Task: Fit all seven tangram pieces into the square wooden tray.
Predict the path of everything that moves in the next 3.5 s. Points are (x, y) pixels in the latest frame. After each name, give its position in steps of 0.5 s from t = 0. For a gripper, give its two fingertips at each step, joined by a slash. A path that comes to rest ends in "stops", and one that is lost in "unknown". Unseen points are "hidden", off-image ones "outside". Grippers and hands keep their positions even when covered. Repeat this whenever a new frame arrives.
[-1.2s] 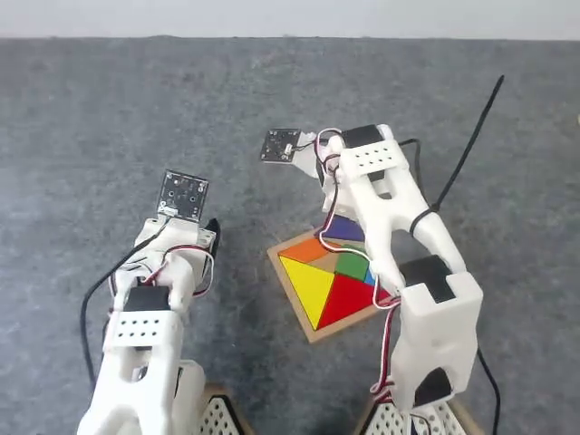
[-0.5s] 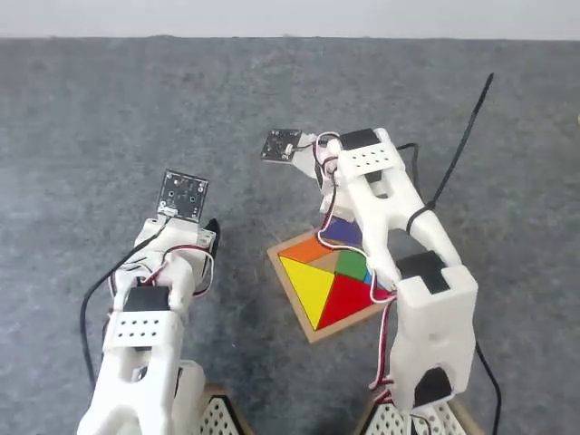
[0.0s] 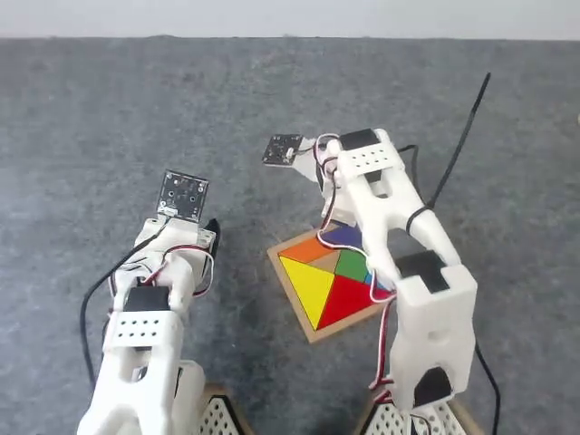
left gripper: (203, 223)/(214, 221) (203, 223)/(214, 221) (203, 223)/(214, 221) (205, 223)/(216, 221) (215, 229)/(226, 228) (220, 239)/(231, 238) (224, 250)/(234, 250) (227, 259)/(237, 259)
right gripper: (343, 224)/(363, 231) (346, 207)/(366, 212) (349, 189)/(369, 192) (393, 235)/(409, 237) (414, 270)/(427, 270) (419, 282)/(431, 282) (421, 289)/(433, 289) (422, 295)/(435, 295)

